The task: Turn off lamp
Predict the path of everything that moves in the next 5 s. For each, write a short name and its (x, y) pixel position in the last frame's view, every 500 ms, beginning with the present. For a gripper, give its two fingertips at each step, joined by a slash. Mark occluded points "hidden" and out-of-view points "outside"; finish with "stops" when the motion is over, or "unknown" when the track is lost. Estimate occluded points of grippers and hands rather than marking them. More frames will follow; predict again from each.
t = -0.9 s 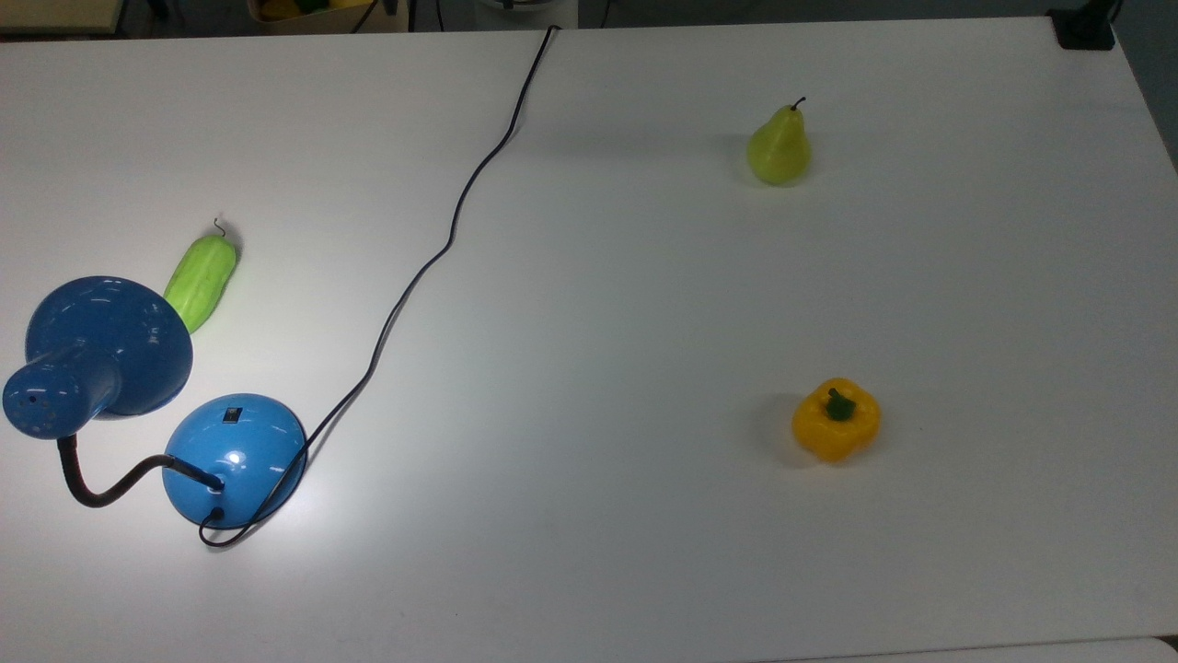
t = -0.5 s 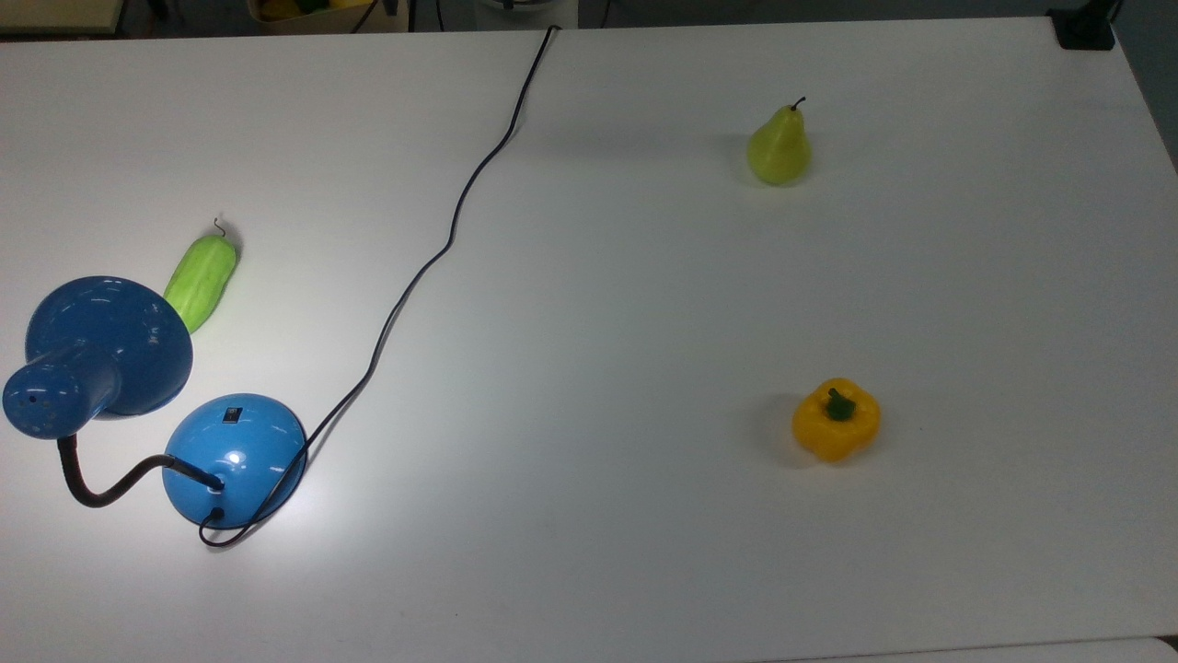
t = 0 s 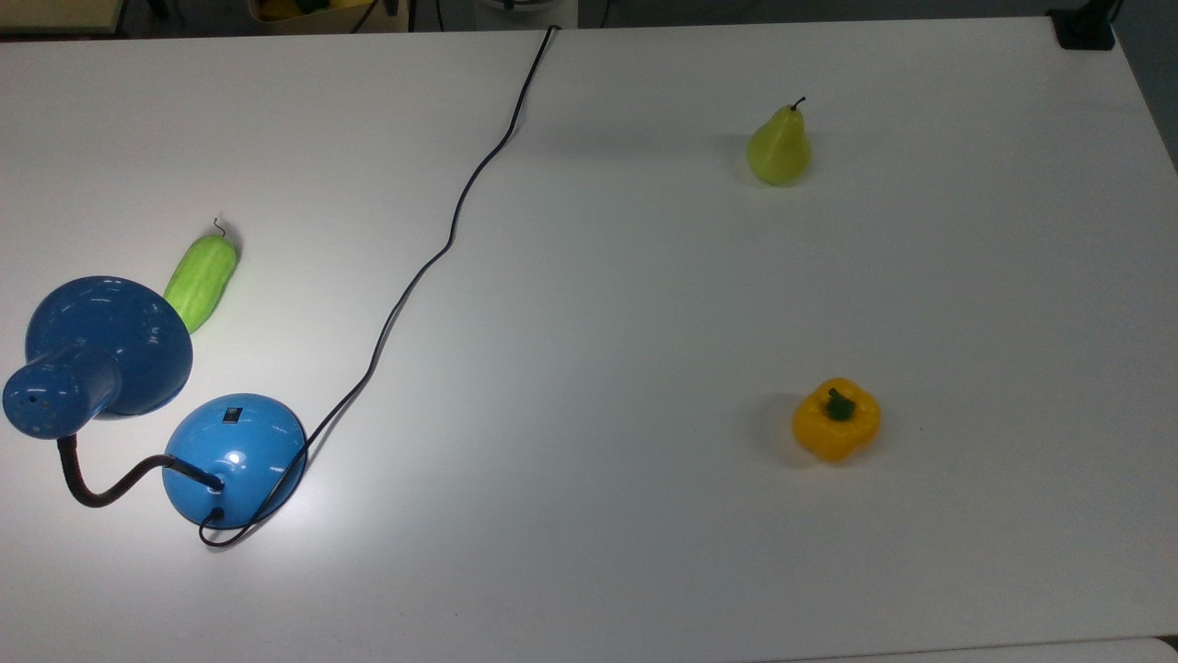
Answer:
gripper: (396, 10)/(503, 5) (406, 15)/(496, 10) (440, 22)/(466, 21) (453, 21)/(454, 21) (450, 32)/(451, 32) (420, 77)/(421, 76) (334, 149)/(335, 149) (264, 224)/(265, 224) (221, 308)/(222, 308) (218, 360)/(219, 360) (223, 395)/(224, 395)

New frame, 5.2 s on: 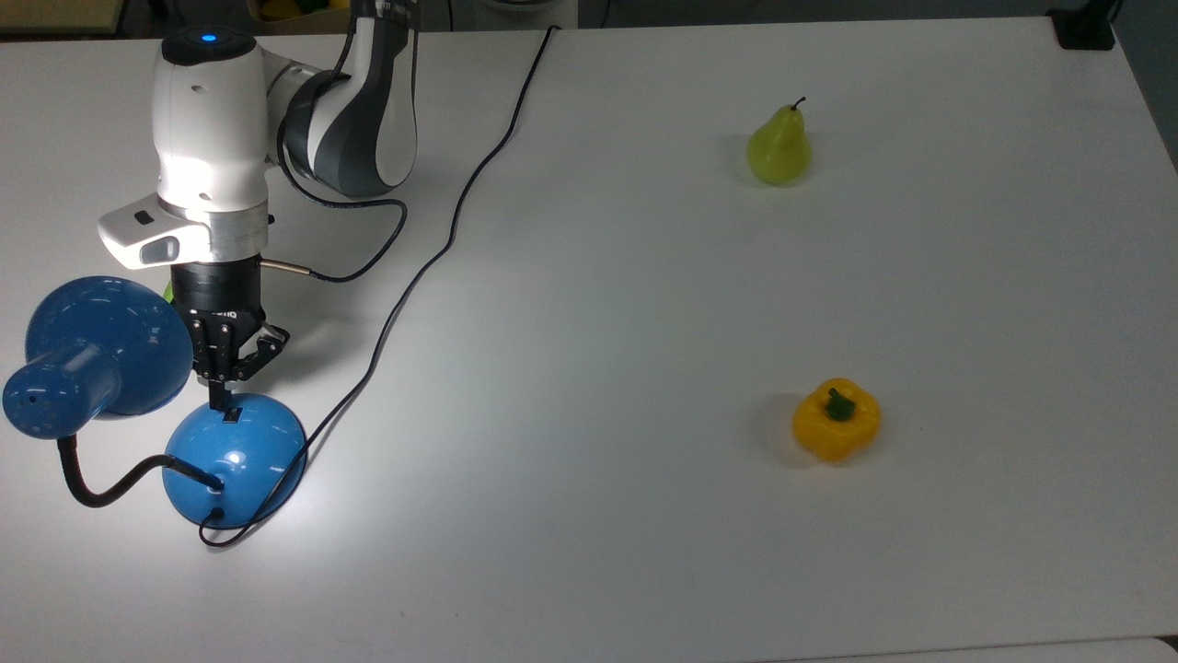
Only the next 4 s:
gripper: (221, 404)/(222, 404) (223, 408)/(224, 408) (224, 408)/(224, 408) (227, 408)/(228, 408) (263, 391)/(264, 391) (342, 297)/(348, 297) (318, 136)/(389, 128) outside outside

